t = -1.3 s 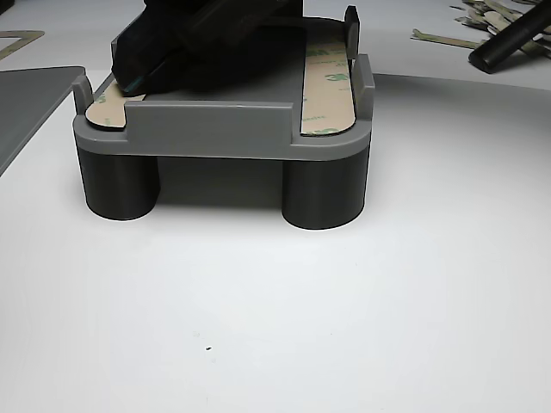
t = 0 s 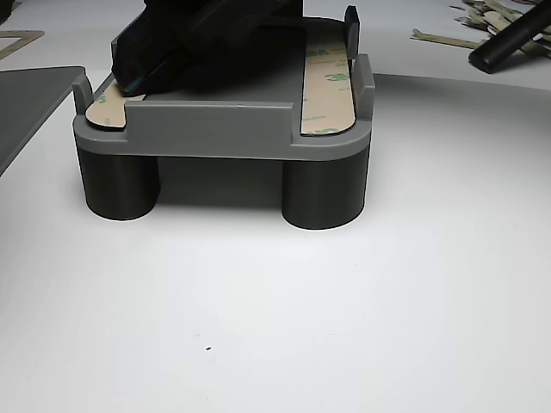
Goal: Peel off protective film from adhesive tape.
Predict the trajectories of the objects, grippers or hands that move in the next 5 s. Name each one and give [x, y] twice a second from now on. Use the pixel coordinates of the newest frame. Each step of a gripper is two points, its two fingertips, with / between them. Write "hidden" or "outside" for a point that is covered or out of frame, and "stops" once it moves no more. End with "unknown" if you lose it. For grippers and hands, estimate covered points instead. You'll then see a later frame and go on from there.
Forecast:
left gripper: outside outside outside [59, 128]/[68, 123] [67, 145]/[77, 140] [69, 149]/[78, 145] [74, 150]/[83, 146] [79, 148]/[89, 143] stops

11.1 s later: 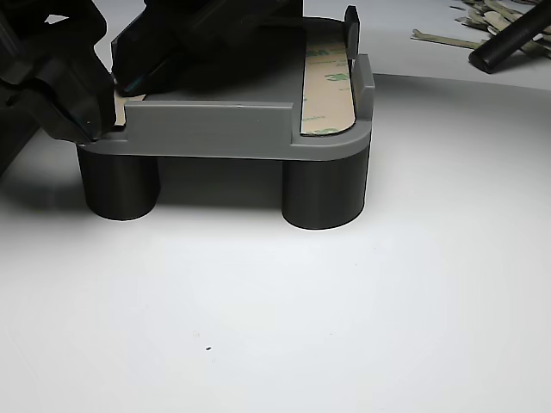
left gripper: [88, 143]/[97, 139] [91, 143]/[101, 138] [81, 142]/[90, 137] [76, 139]/[85, 135] [84, 133]/[93, 129] [89, 128]/[98, 124] [89, 124]/[98, 120] [87, 129]/[97, 124] [85, 136]/[95, 132] [78, 137]/[87, 132] [79, 136]/[89, 132]

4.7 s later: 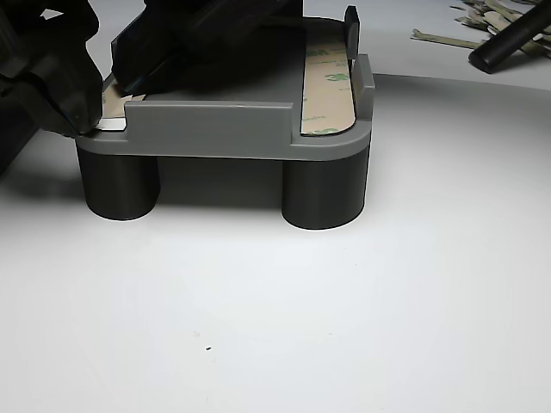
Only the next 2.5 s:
left gripper: [75, 137]/[84, 132] [82, 136]/[92, 132] [54, 101]/[64, 96] [17, 57]/[27, 52] outside outside

